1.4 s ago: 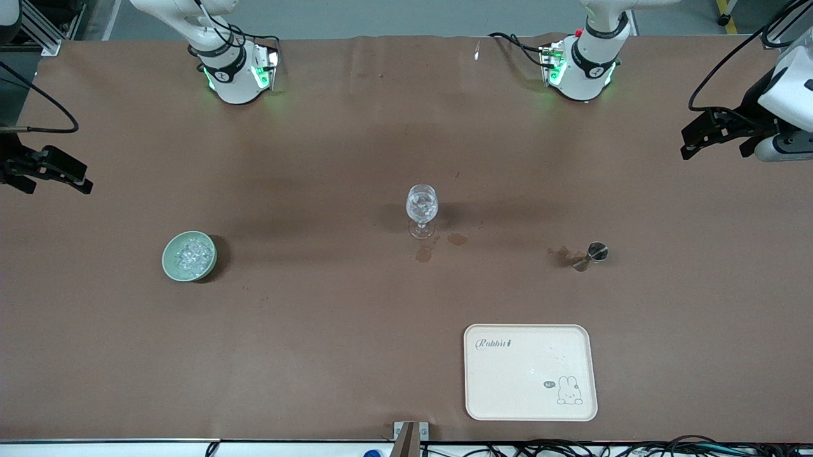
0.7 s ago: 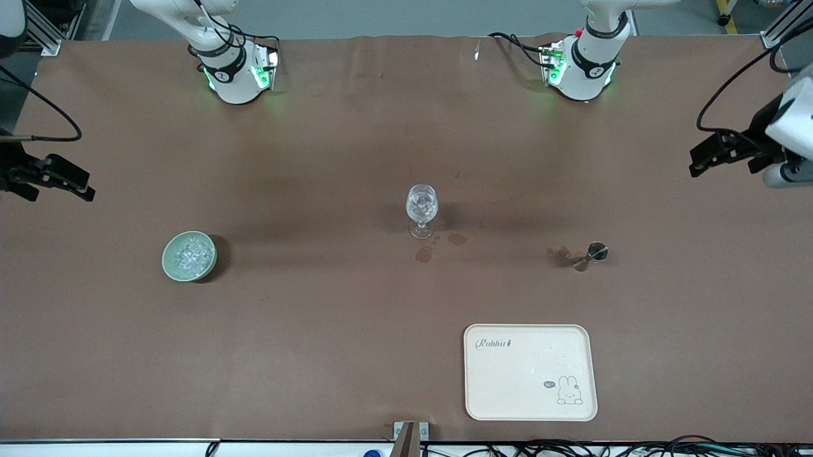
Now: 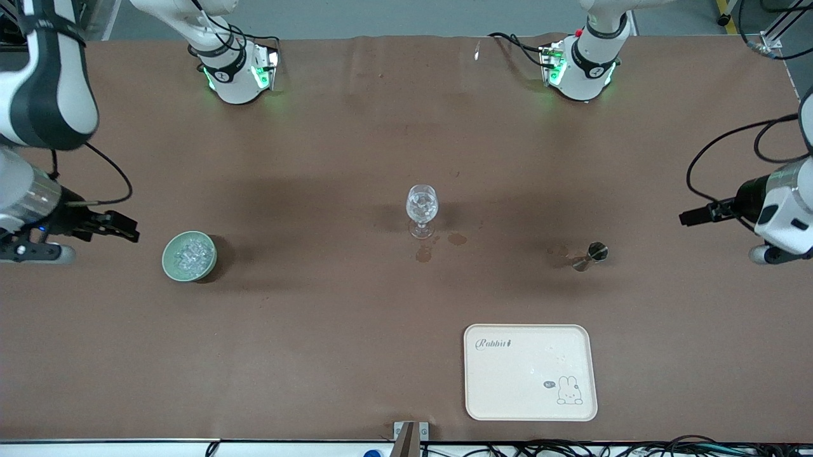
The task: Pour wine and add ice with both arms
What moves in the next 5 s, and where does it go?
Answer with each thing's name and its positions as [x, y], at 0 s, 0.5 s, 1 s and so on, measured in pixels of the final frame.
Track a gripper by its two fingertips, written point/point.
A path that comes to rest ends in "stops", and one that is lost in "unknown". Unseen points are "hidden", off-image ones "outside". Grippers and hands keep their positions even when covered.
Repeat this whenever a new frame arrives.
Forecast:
steel jigger: [592, 256] [592, 256] [592, 256] [592, 256] [592, 256] [592, 256] [591, 256] [587, 256] [563, 252] [509, 235] [465, 207]
clear ice cube: [194, 253] [194, 253] [194, 253] [194, 253] [194, 253] [194, 253] [193, 254] [189, 257] [149, 257] [117, 245] [97, 241]
robot's left gripper: [683, 219]/[724, 209] [639, 253]/[662, 230] [622, 268]/[632, 242] [601, 275]/[606, 248] [587, 271]/[589, 245] [581, 265]/[583, 246] [579, 261]/[581, 249] [579, 260]/[580, 253] [556, 261]/[557, 253] [501, 247]/[503, 239] [462, 216]/[464, 208]
robot's right gripper: [92, 237]/[135, 238] [134, 254]/[171, 255] [161, 247]/[191, 248] [174, 254]/[200, 254] [177, 254]/[200, 255] [178, 254]/[199, 255] [180, 255]/[194, 255] [181, 256]/[192, 256] [145, 260]/[158, 260] [110, 239]/[126, 239] [91, 239]/[108, 239]

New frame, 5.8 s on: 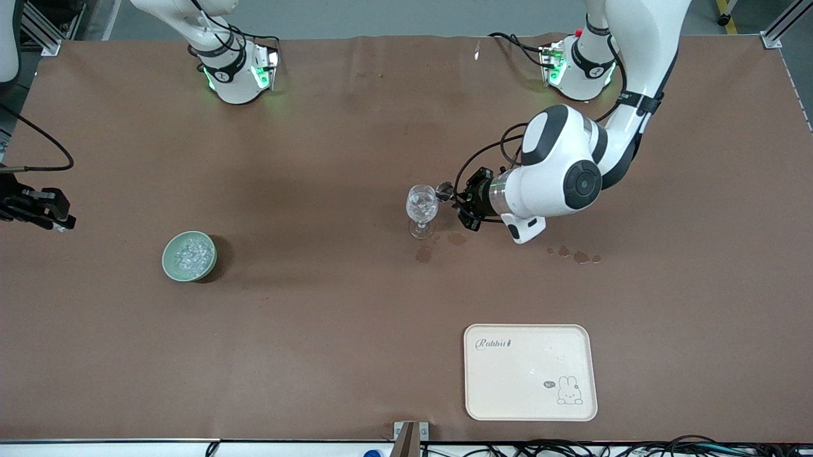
steel jigger: [446, 194] [441, 193] [435, 193] [431, 196] [431, 197] [444, 205] [492, 241] [553, 299] [569, 327] [583, 354] [574, 354]
clear ice cube: [61, 227] [61, 216] [66, 202] [70, 195] [72, 196] [81, 196] [124, 200] [233, 207] [329, 204] [422, 201] [424, 205]
robot's left gripper: [455, 205]/[458, 197] [449, 202]/[451, 194] [448, 204]/[450, 196] [445, 209]/[447, 201] [445, 210]/[447, 202] [448, 214]/[451, 205] [493, 253]/[494, 243] [549, 309]/[548, 299] [577, 350]/[573, 340] [577, 367]/[572, 358] [561, 363]/[557, 355]
robot's right gripper: [55, 225]/[73, 225] [54, 220]/[72, 219] [61, 196]/[79, 195] [65, 193]/[83, 192] [65, 194]/[84, 193] [71, 194]/[88, 193] [113, 199]/[131, 196] [233, 210]/[250, 209] [347, 197]/[362, 195] [408, 199]/[421, 196] [419, 198]/[432, 196]

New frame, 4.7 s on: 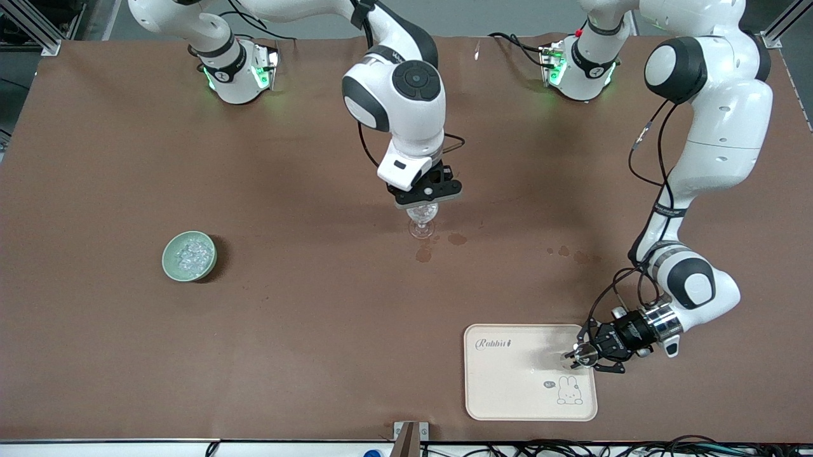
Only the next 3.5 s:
robot's left gripper: [571, 367]/[567, 359] [559, 363]/[554, 355] [570, 373]/[556, 347] [614, 348]/[609, 311] [658, 309]/[672, 277] [673, 272]/[713, 255] [702, 207]/[755, 200] [682, 141]/[736, 139]
robot's right gripper: [414, 202]/[427, 199] [417, 198]/[434, 194] [397, 202]/[436, 195] [295, 223]/[341, 227] [151, 229]/[202, 233] [31, 195]/[88, 196] [23, 169]/[80, 166] [9, 172]/[66, 170]

